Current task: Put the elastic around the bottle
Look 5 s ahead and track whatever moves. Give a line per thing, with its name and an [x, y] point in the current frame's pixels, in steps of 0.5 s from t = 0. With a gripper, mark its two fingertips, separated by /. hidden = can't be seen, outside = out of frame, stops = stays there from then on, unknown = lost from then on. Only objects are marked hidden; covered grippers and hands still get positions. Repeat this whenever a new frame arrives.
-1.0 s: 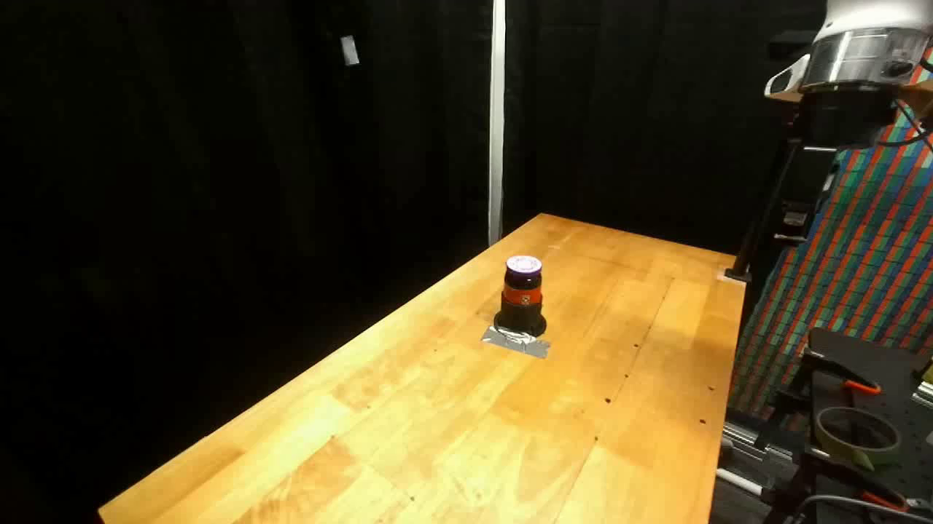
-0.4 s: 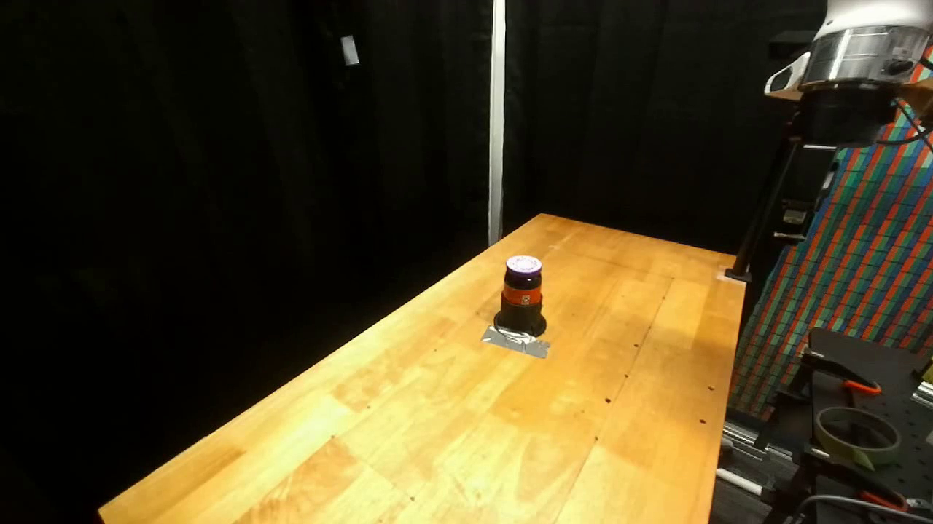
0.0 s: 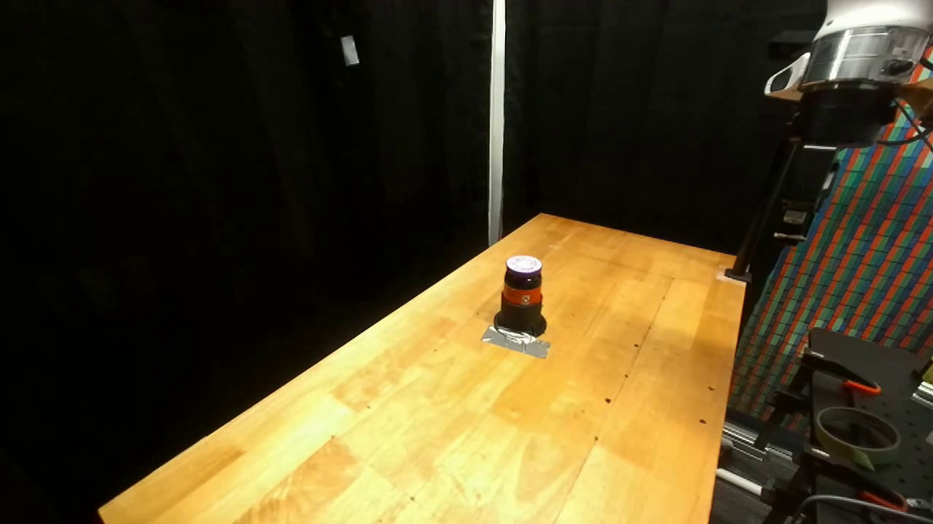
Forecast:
thin elastic band: [789, 237] [712, 222] [592, 217] [528, 231] [515, 247] [515, 253] [516, 258] [516, 264] [519, 271] [528, 276] [532, 281]
gripper: [791, 239]/[784, 244] [719, 219]/[699, 228] [607, 211]/[578, 225] [544, 227]/[514, 238] [529, 243]/[500, 255] [530, 258]/[501, 271] [534, 264]/[506, 278] [530, 262]/[502, 275] [533, 267]/[505, 281] [550, 270]/[522, 282] [567, 288]/[545, 298]

